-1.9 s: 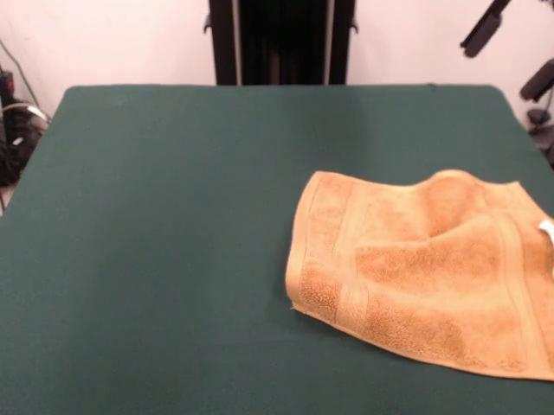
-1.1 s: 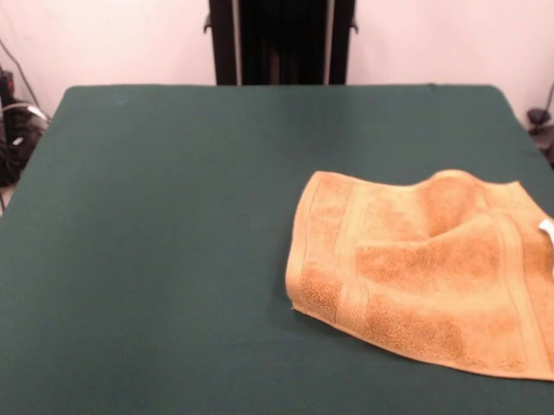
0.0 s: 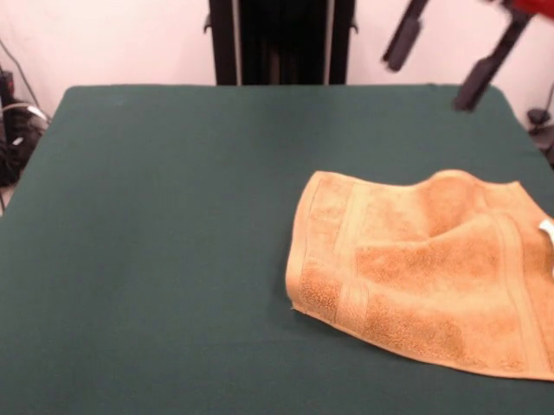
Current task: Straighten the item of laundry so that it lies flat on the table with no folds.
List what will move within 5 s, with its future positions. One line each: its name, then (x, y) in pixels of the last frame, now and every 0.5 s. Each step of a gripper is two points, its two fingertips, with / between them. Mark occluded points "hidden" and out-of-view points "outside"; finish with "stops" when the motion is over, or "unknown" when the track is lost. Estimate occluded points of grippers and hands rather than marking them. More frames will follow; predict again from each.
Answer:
gripper: (456, 109)/(403, 78) (394, 137)/(350, 108) (385, 152)/(344, 124) (392, 168)/(351, 142) (390, 197)/(349, 173) (353, 224)/(316, 199) (326, 185)/(296, 159) (342, 160)/(313, 135) (341, 169)/(312, 145) (337, 199)/(306, 176) (329, 214)/(300, 193)

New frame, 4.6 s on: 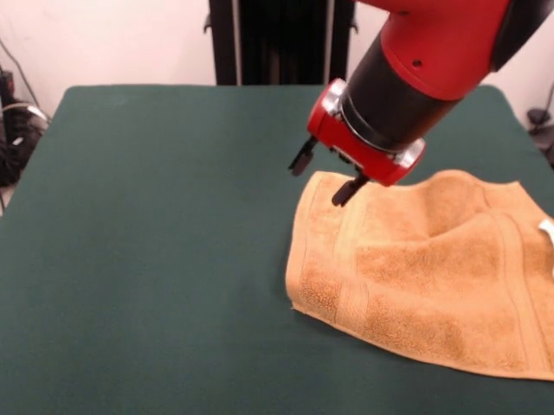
gripper: (333, 205)/(302, 182) (327, 218)/(299, 197) (324, 211)/(297, 192) (323, 208)/(297, 189) (320, 206)/(295, 188) (312, 202)/(288, 184) (312, 201)/(288, 183) (311, 201)/(287, 183) (310, 201)/(286, 183) stops

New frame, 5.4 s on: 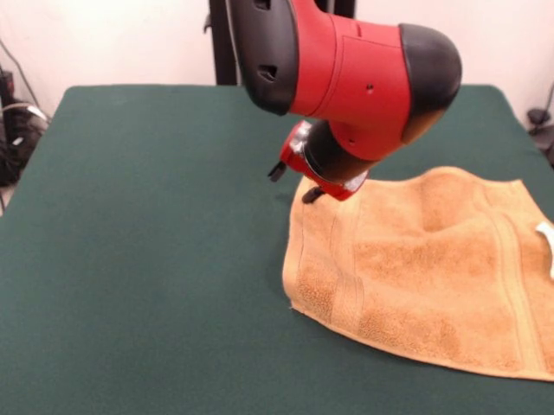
orange towel: (431, 268) (412, 264) (387, 258) (374, 255) (370, 253) (352, 247) (324, 239) (317, 236) (312, 235) stops
gripper: (304, 202)/(279, 184) (280, 197)/(256, 179) (254, 196)/(231, 177) (241, 194)/(218, 175) (237, 193)/(215, 175) (223, 190)/(201, 171) (196, 184)/(175, 165) (188, 184)/(167, 164) (186, 184)/(165, 164) (183, 177)/(161, 157) (171, 138)/(148, 117)

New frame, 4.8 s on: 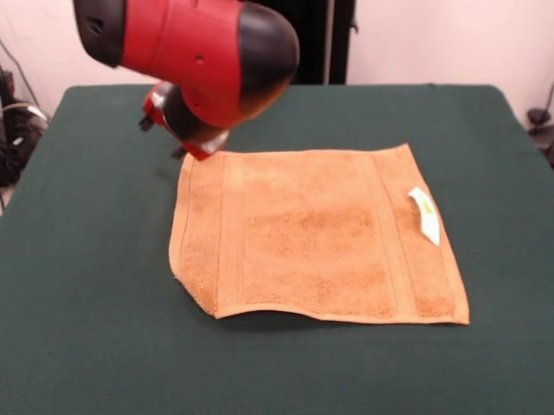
gripper: (171, 148)/(149, 127) (177, 94)/(152, 73) (216, 104)/(186, 89) (263, 161)/(234, 153) (323, 146)/(296, 145) (388, 116)/(359, 123) (414, 131)/(385, 139) (404, 145)/(376, 152) (389, 147)/(362, 153) (399, 136)/(372, 144) (421, 130)/(395, 139)

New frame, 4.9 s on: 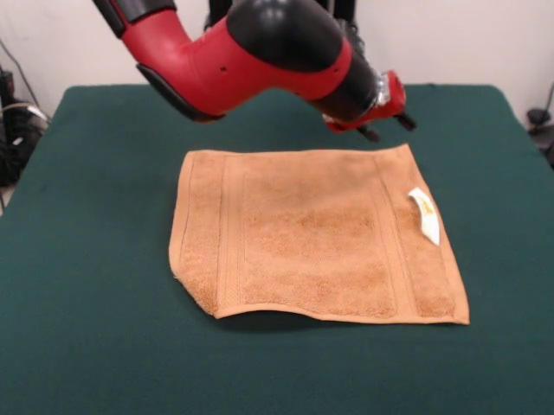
gripper: (403, 132)/(377, 139) (428, 132)/(401, 141) (445, 138)/(418, 147) (449, 139)/(421, 149) (430, 162)/(401, 171) (430, 163)/(401, 172) (429, 163)/(400, 171) (428, 163)/(400, 170) (429, 165)/(401, 170) stops

